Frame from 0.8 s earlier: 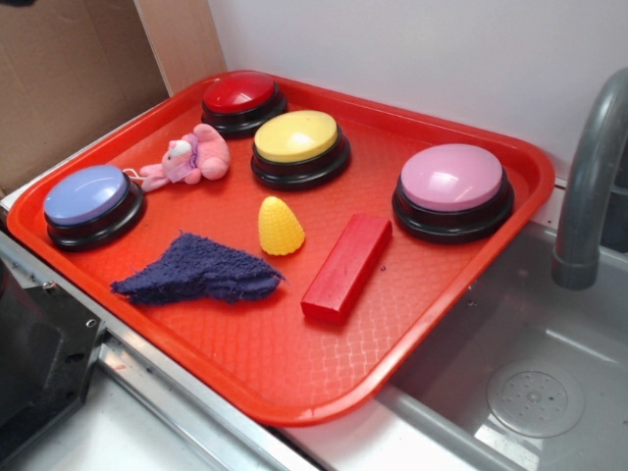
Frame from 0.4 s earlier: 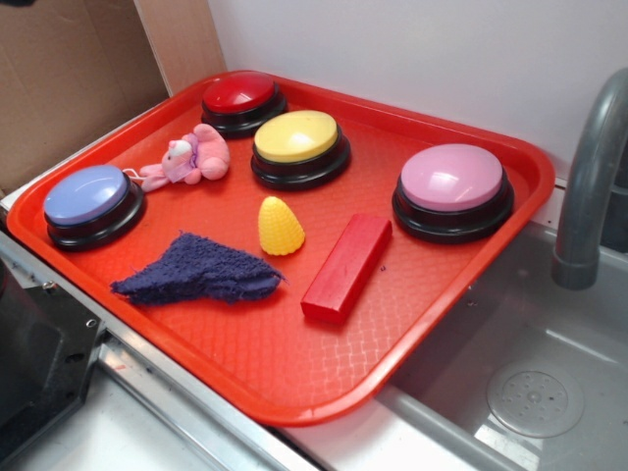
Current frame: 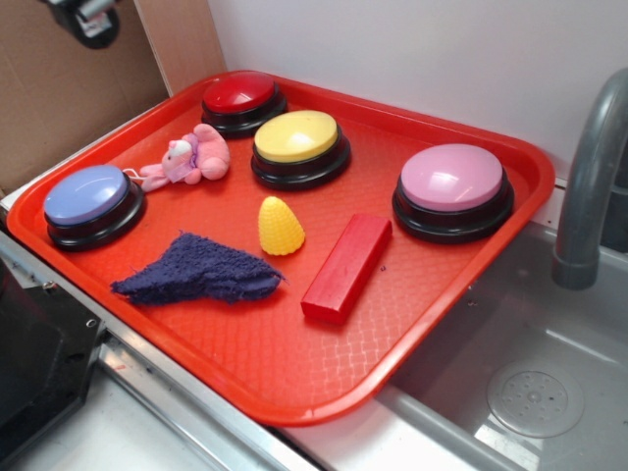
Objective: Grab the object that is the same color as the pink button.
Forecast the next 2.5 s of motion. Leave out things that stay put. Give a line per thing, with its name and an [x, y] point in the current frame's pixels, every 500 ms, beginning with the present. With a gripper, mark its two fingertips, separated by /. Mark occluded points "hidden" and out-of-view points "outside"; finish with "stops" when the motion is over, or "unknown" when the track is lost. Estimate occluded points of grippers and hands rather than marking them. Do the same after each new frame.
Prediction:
pink plush bunny: [188, 159] [188, 159] [188, 159] [188, 158] [186, 157] [145, 114]
robot's right gripper: [69, 1]/[109, 37] [168, 63]/[174, 112] [176, 133]/[170, 173] [204, 154]/[201, 190] [205, 161]/[206, 186] [144, 112]/[160, 139]

